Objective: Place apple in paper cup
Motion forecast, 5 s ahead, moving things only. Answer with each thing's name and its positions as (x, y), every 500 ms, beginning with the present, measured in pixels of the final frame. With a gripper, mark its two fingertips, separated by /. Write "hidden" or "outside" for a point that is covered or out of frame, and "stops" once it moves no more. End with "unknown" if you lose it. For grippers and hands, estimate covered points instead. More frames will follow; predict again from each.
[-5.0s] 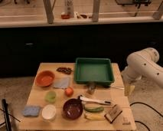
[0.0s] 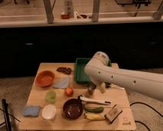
robot's right gripper: (103, 93)/(92, 78) (101, 91)/(89, 77) (99, 90)/(87, 77) (97, 90)/(84, 77) (95, 89)/(82, 77) (93, 87)/(80, 76) (91, 86)/(78, 76) (89, 85)/(75, 76) (87, 85)/(73, 77) (85, 85)/(70, 78) (86, 84)/(71, 77)

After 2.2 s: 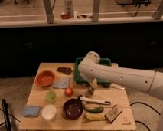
robot's right gripper: (94, 88)/(81, 77) (92, 87)/(79, 76) (90, 86)/(77, 76) (88, 85)/(74, 76) (86, 85)/(72, 77) (85, 85)/(70, 78) (84, 84)/(69, 77) (81, 86)/(65, 80) (78, 89)/(62, 84) (77, 92)/(61, 87) (77, 94)/(62, 88)

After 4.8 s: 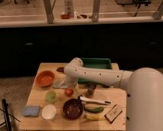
red apple: (69, 92) (69, 92) (68, 91) (68, 91) (69, 89) (69, 88) (70, 87) (67, 89) (64, 92) (61, 95) (58, 97)
robot's right gripper: (77, 94)/(61, 88) (74, 94)/(64, 90) (70, 93)/(68, 92) (69, 92)/(68, 92) (70, 90)/(69, 90) (70, 88)/(69, 88) (69, 87)/(68, 87) (65, 89)/(64, 88) (62, 91)/(61, 90) (57, 93)/(56, 93) (54, 96)/(53, 96)

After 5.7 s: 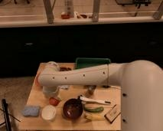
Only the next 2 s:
red apple: (54, 101) (53, 104) (54, 102) (51, 104) (49, 104)
white paper cup: (49, 113) (47, 116) stops
robot's right gripper: (52, 101)/(51, 101) (51, 105)/(50, 105) (51, 103)/(50, 103) (49, 104)/(48, 104) (46, 105)/(44, 105)

